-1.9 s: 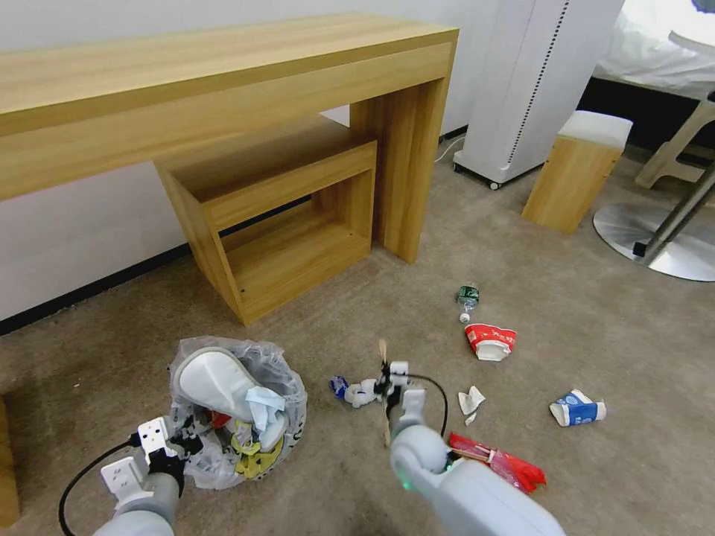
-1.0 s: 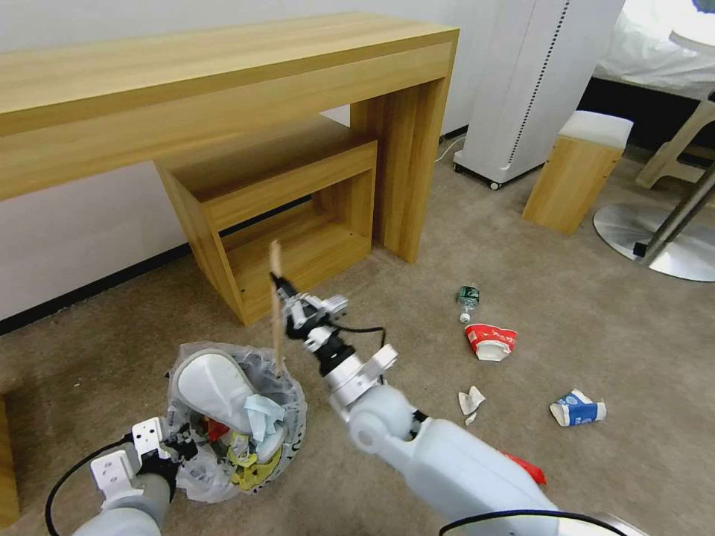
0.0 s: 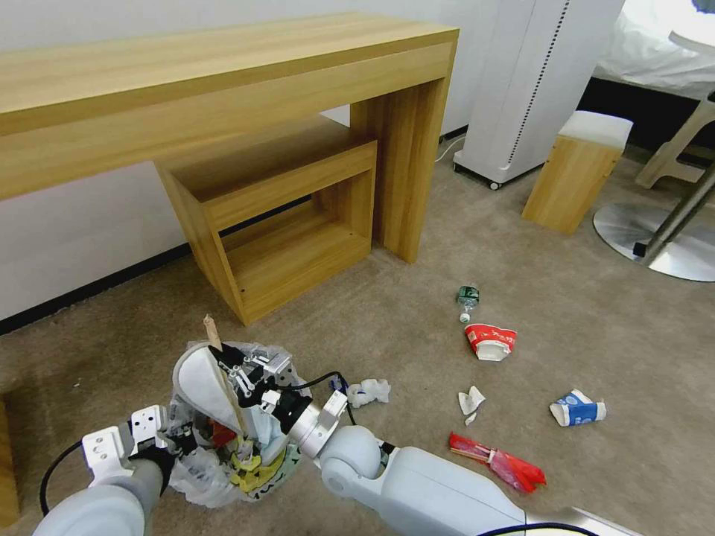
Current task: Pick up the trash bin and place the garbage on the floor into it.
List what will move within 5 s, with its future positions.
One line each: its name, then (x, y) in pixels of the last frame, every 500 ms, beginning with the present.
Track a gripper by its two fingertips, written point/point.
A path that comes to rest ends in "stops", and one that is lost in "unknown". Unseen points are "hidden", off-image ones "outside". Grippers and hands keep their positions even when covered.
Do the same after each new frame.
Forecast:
robot's right gripper: (218, 346)/(212, 350) (234, 335)/(203, 354) (333, 269)/(292, 275) (418, 325)/(385, 338) (404, 350)/(380, 376) (381, 367)/(361, 397) (376, 365)/(353, 391) (371, 372)/(348, 396) (372, 380)/(349, 404) (377, 385)/(353, 409) (370, 379)/(358, 391)

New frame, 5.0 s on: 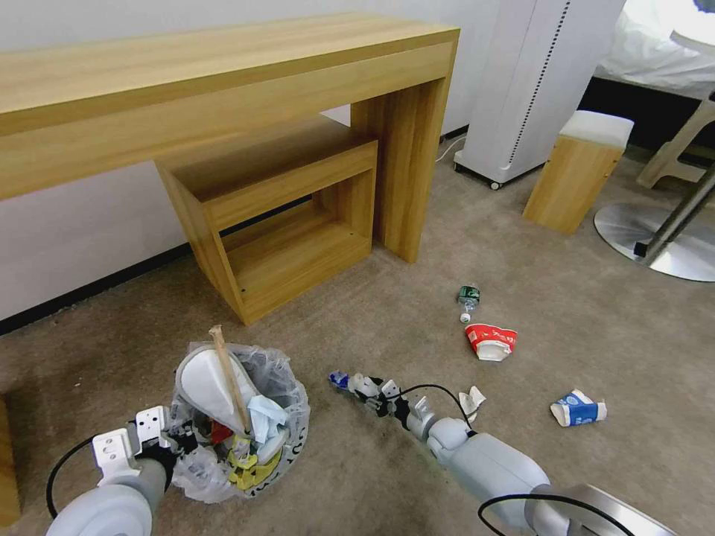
blue and white plastic wrapper: (356, 384) (360, 379) (363, 371) (341, 310) (318, 249) (210, 328) (211, 388) (225, 413) (227, 438) (234, 436) (240, 433)
robot's right gripper: (370, 379)/(358, 391) (366, 379)/(366, 379) (368, 371)/(368, 371) (373, 307)/(372, 307) (339, 256)/(339, 256) (231, 332)/(231, 332) (231, 394)/(231, 394) (242, 416)/(236, 424) (240, 396)/(217, 427) (291, 305)/(257, 335) (431, 246)/(391, 253)

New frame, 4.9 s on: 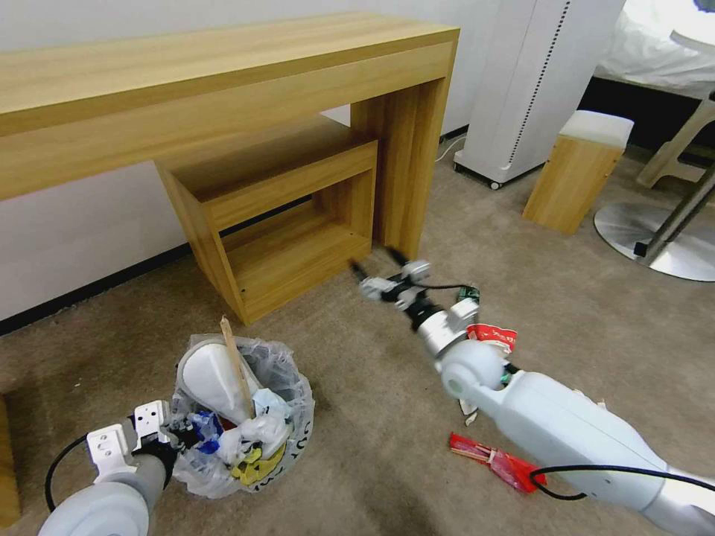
trash bin with plastic liner: (242, 415) (246, 406) (245, 394) (246, 401) (248, 406) (250, 411) (251, 414) (251, 416) (252, 420) (249, 430) (245, 441)
wooden stick: (239, 371) (248, 364) (248, 352) (250, 362) (252, 367) (255, 371) (256, 374) (256, 376) (257, 379) (252, 389) (249, 399)
blue and white plastic wrapper: (240, 434) (241, 429) (239, 417) (242, 425) (245, 431) (247, 437) (248, 439) (249, 441) (250, 445) (246, 454) (243, 463)
red chopstick packet: (498, 462) (498, 462) (498, 462) (485, 454) (471, 450) (457, 445) (451, 455) (457, 484) (464, 510) (467, 520) (467, 520)
crumpled white paper: (471, 404) (471, 404) (471, 404) (456, 398) (441, 395) (427, 392) (419, 401) (423, 425) (427, 447) (429, 456) (429, 456)
robot's left gripper: (193, 419)/(193, 419) (194, 408)/(194, 408) (193, 395)/(194, 395) (196, 403)/(197, 403) (200, 409)/(200, 409) (201, 413)/(201, 413) (201, 417)/(201, 417) (200, 416)/(200, 416) (201, 420)/(201, 420) (199, 433)/(200, 433) (195, 447)/(195, 447)
robot's right gripper: (404, 243)/(365, 254) (470, 274)/(428, 280) (502, 285)/(458, 288) (518, 292)/(472, 294) (525, 293)/(479, 296) (517, 298)/(471, 302) (500, 303)/(456, 309) (494, 302)/(451, 309) (494, 312)/(451, 320) (470, 416)/(434, 437) (499, 468)/(465, 498)

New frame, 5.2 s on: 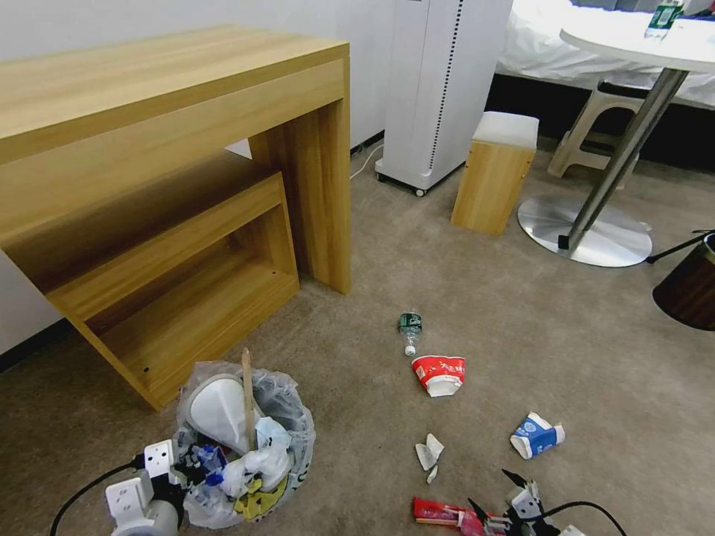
wooden stick: (249, 402) (247, 402) (246, 402) (245, 402) (244, 402) (244, 400) (244, 399) (243, 399) (241, 398) (242, 397) (243, 387)
blue and white plastic wrapper: (242, 466) (240, 466) (238, 465) (237, 465) (236, 464) (235, 463) (234, 461) (233, 461) (231, 460) (232, 459) (234, 452)
red chopstick packet: (467, 520) (467, 520) (467, 520) (467, 520) (467, 520) (466, 520) (466, 515) (465, 500) (461, 494) (408, 395) (319, 362)
crumpled white paper: (429, 456) (429, 456) (429, 456) (429, 456) (429, 456) (429, 456) (431, 453) (439, 444) stops
robot's left gripper: (194, 448)/(194, 448) (192, 447)/(192, 447) (192, 448)/(192, 448) (191, 446)/(192, 446) (190, 447)/(191, 447) (189, 447)/(189, 446) (189, 443)/(189, 443) (188, 441)/(188, 441) (185, 442)/(185, 442) (186, 443)/(186, 443) (187, 430)/(187, 430)
robot's right gripper: (504, 473)/(470, 502) (489, 489)/(466, 530) (498, 491)/(476, 531) (481, 496)/(458, 534) (474, 504)/outside (473, 504)/outside (478, 490)/(457, 516) (459, 489)/(452, 497) (447, 479)/(447, 479) (396, 379)/(396, 379) (301, 340)/(301, 340)

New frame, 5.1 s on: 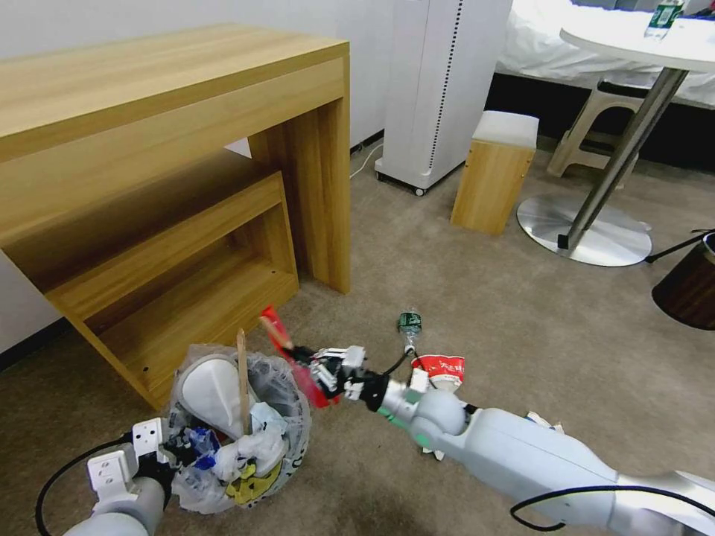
trash bin with plastic liner: (239, 429) (238, 435) (242, 438) (242, 440) (241, 441) (240, 441) (246, 436) (251, 440) (251, 451) (248, 456) (248, 458)
wooden stick: (244, 384) (245, 390) (248, 395) (248, 397) (247, 397) (246, 397) (252, 393) (258, 398) (258, 410) (256, 414) (254, 416)
blue and white plastic wrapper: (235, 450) (236, 457) (238, 460) (237, 461) (235, 463) (235, 463) (240, 459) (244, 464) (243, 476) (240, 481) (240, 483)
red chopstick packet: (299, 360) (218, 401) (225, 428) (227, 437) (224, 443) (221, 446) (225, 443) (231, 447) (232, 457) (229, 462) (229, 464)
robot's left gripper: (187, 431)/(188, 431) (188, 438)/(189, 438) (189, 441)/(190, 441) (190, 446)/(190, 446) (188, 444)/(189, 444) (187, 445)/(187, 445) (192, 442)/(192, 442) (200, 438)/(200, 438) (199, 452)/(199, 452) (195, 457)/(195, 457) (195, 463)/(195, 463)
robot's right gripper: (282, 352)/(282, 352) (189, 395)/(189, 395) (214, 427)/(214, 427) (223, 422)/(222, 424) (247, 398)/(232, 428) (273, 366)/(245, 414) (422, 290)/(385, 309) (516, 358)/(476, 370) (495, 408)/(458, 420) (464, 411)/(430, 424) (456, 430)/(423, 442)

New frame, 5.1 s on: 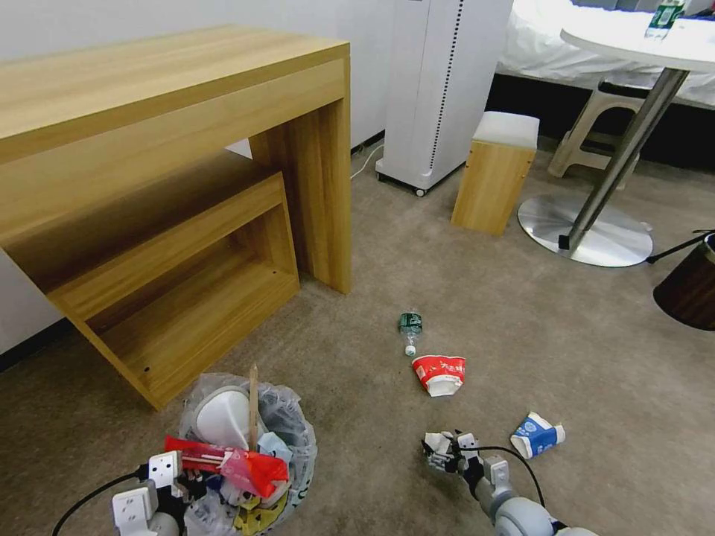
trash bin with plastic liner: (248, 459) (248, 459) (247, 458) (246, 458) (246, 452) (245, 448) stops
wooden stick: (254, 417) (252, 416) (251, 416) (250, 417) (253, 411) (254, 405) (250, 402) stops
blue and white plastic wrapper: (240, 484) (240, 483) (239, 482) (238, 482) (238, 478) (236, 474) stops
red chopstick packet: (229, 465) (229, 464) (227, 464) (226, 464) (227, 460) (225, 454) (223, 450) stops
crumpled white paper: (439, 444) (438, 444) (438, 432) (427, 404) (391, 328) (299, 354) (248, 396) (259, 419) (267, 424) (271, 426) (276, 427)
robot's left gripper: (196, 463)/(196, 463) (196, 463)/(196, 463) (195, 462)/(195, 462) (192, 464)/(193, 464) (193, 454)/(193, 454) (191, 449)/(191, 449) (189, 445)/(190, 445) (187, 446)/(187, 446) (186, 454)/(186, 454) (183, 448)/(183, 448) (189, 443)/(189, 443)
robot's right gripper: (457, 432)/(423, 442) (455, 439)/(421, 448) (443, 434)/(425, 439) (432, 427)/(431, 427) (387, 333)/(387, 333) (274, 371)/(274, 371) (229, 419)/(229, 419) (258, 412)/(247, 431) (281, 369)/(255, 410) (410, 293)/(374, 308) (491, 321)/(450, 324)

